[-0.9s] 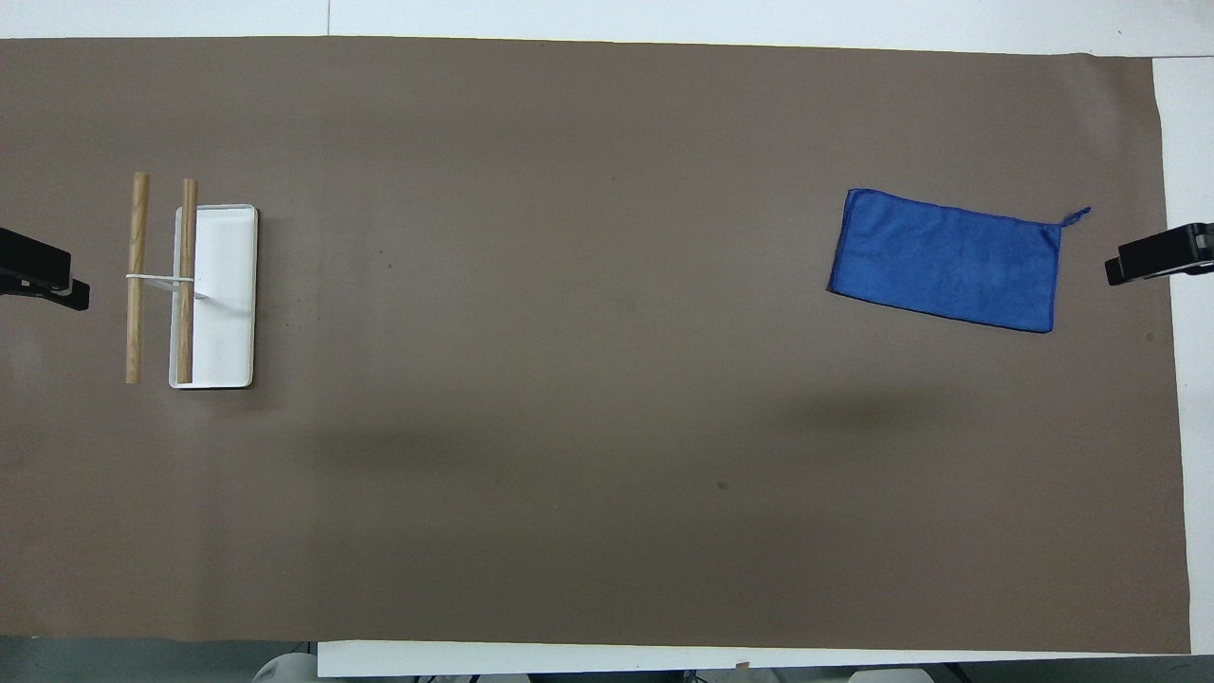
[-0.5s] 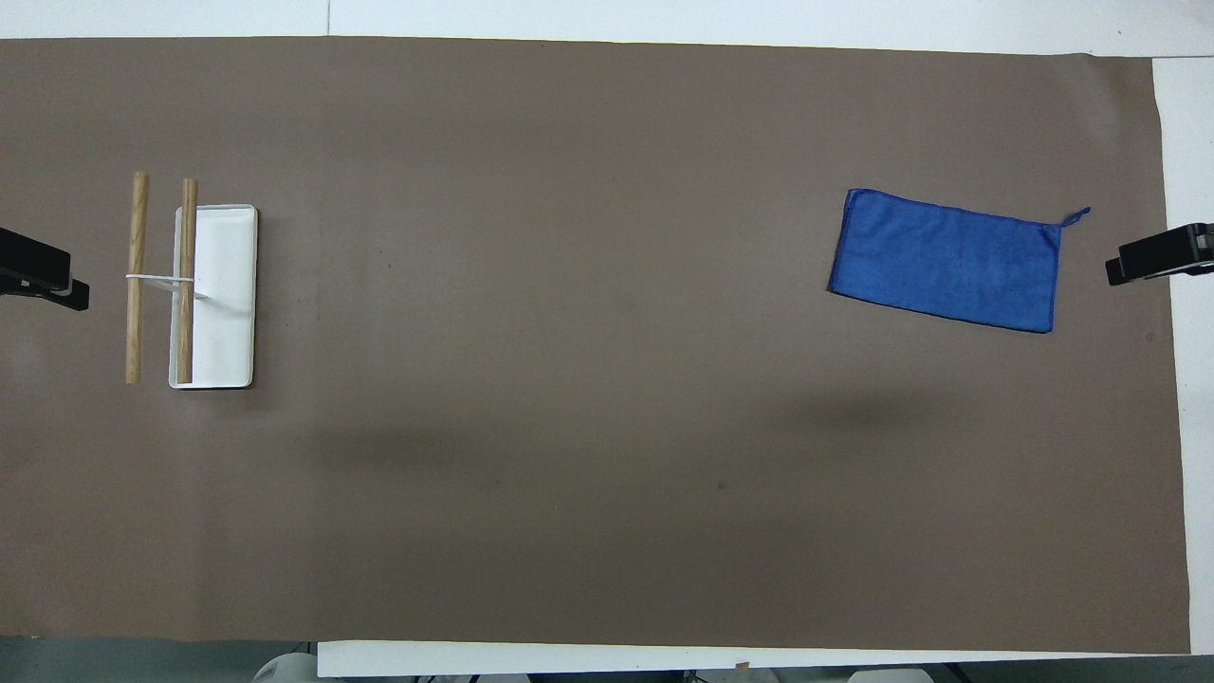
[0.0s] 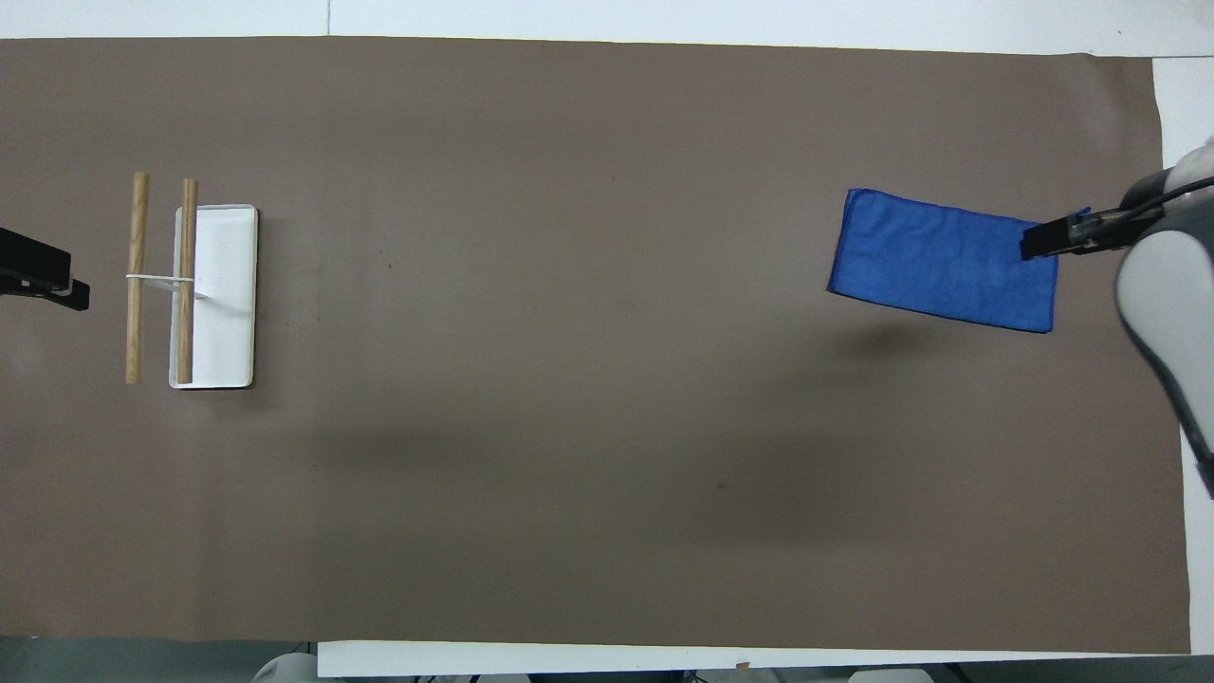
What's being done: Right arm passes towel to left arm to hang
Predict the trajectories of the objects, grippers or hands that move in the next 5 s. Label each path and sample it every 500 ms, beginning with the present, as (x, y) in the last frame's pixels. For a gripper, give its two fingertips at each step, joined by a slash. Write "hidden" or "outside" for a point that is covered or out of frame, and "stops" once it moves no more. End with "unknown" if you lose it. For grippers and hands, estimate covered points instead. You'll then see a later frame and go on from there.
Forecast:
blue towel: (947, 260) (947, 260) (948, 260) (947, 263) (904, 280) (752, 320) (542, 301) (394, 301) (368, 302) stops
robot's left gripper: (75, 298)/outside (75, 298)/outside (75, 298)/outside (75, 298)/outside (75, 298)/outside (75, 298)/outside (84, 288)/outside (249, 240)/(210, 328) (317, 240)/(316, 332) (336, 249)/(344, 312) (347, 279)/(347, 281)
robot's right gripper: (1112, 241)/(1028, 250) (1019, 257)/(952, 265) (1001, 266)/(941, 274) (972, 272)/(961, 274) (955, 286)/(952, 286) (779, 311)/(776, 309) (553, 281)/(550, 277) (409, 277)/(407, 272) stops

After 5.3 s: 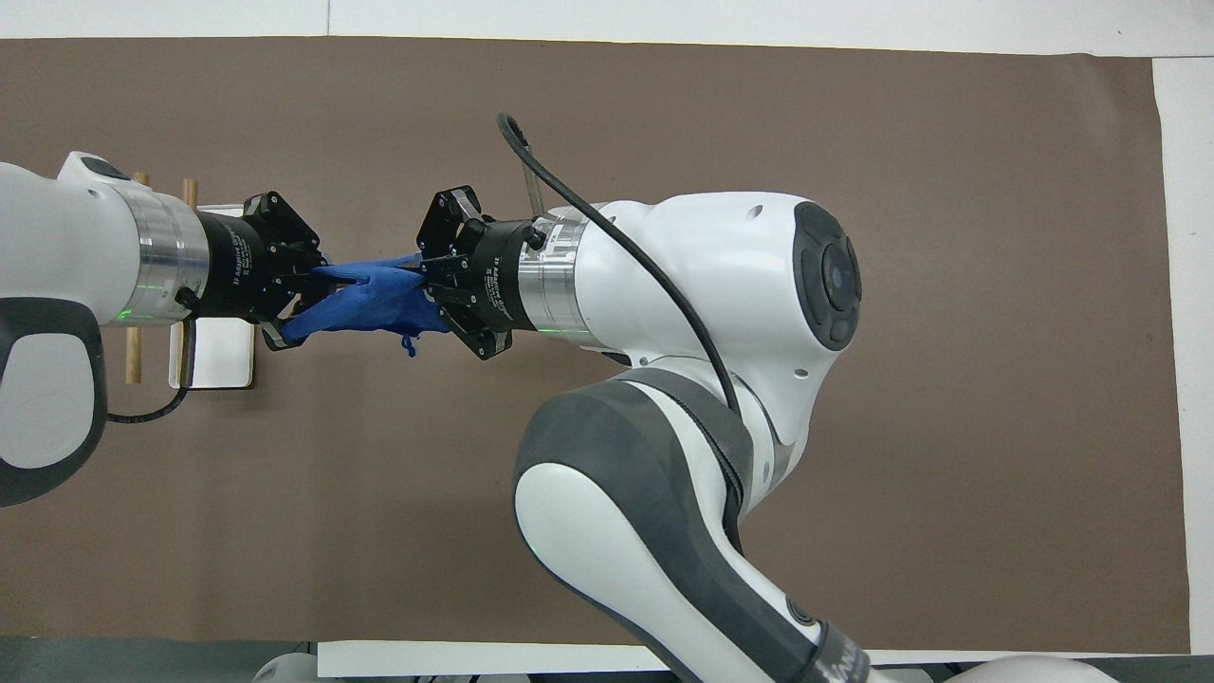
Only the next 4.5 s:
blue towel: (368, 302) (370, 292) (247, 280) (163, 260) (134, 266) (141, 272) (176, 275) (188, 275) stops
robot's left gripper: (343, 274)/(343, 277) (335, 268)/(335, 270) (204, 252)/(204, 255) (71, 224)/(71, 226) outside (27, 257)/(27, 259) (13, 233)/(4, 283) outside (81, 246)/outside (94, 271)/outside
robot's right gripper: (411, 276)/(410, 272) (463, 301)/(431, 227) (681, 249)/(608, 208) (1029, 257)/(940, 245) (1180, 274)/(1076, 265) stops

